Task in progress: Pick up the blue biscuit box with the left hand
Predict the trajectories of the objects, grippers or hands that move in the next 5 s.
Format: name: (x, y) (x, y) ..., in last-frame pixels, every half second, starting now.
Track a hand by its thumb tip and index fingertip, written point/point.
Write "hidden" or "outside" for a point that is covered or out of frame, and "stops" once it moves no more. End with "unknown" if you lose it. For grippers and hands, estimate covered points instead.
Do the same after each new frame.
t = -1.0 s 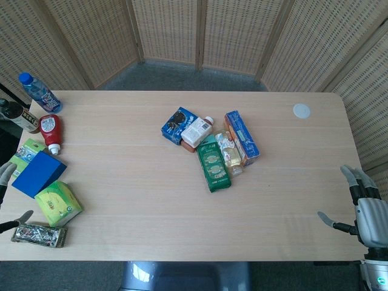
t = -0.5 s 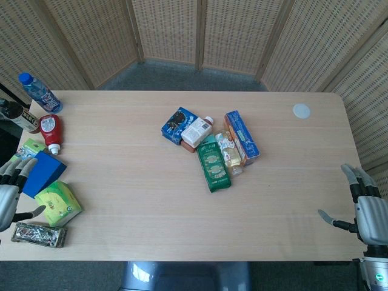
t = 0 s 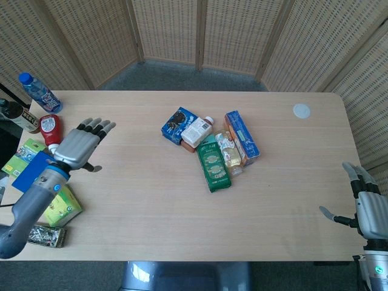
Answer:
blue biscuit box: (180, 126) (180, 126) (180, 126) (181, 126) (176, 131) (170, 135) (170, 135) (169, 137) (165, 147) (160, 154) (159, 156)
left robot hand: (101, 168)/(115, 124) (136, 157)/(153, 121) (147, 153)/(163, 119) (157, 155)/(174, 124) (155, 167)/(176, 138) (138, 179)/(162, 147) (138, 161)/(161, 128) (152, 162)/(171, 133) (146, 173)/(166, 147) (146, 167)/(161, 152) (150, 166)/(170, 155)
right robot hand: (320, 207)/(343, 163) (324, 204)/(349, 161) (326, 202)/(352, 160) (328, 200)/(354, 159) (331, 199)/(358, 158) (332, 200)/(360, 158) (331, 201)/(359, 158) (330, 201)/(357, 158) (332, 200)/(361, 158) stops

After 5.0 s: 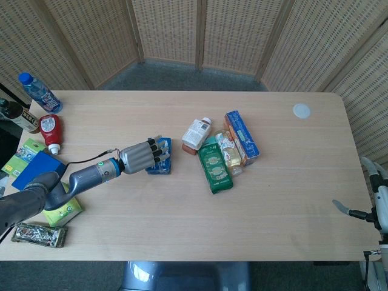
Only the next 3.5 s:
blue biscuit box: (159, 156) (161, 156) (161, 157) (161, 157) (161, 157) (159, 156) (157, 143) (153, 129)
left robot hand: (150, 166)/(170, 155) (153, 169)/(172, 161) (151, 167)/(173, 159) (153, 167)/(179, 156) (152, 167)/(180, 157) (150, 164)/(173, 159) (149, 154)/(173, 146) (146, 141)/(172, 132)

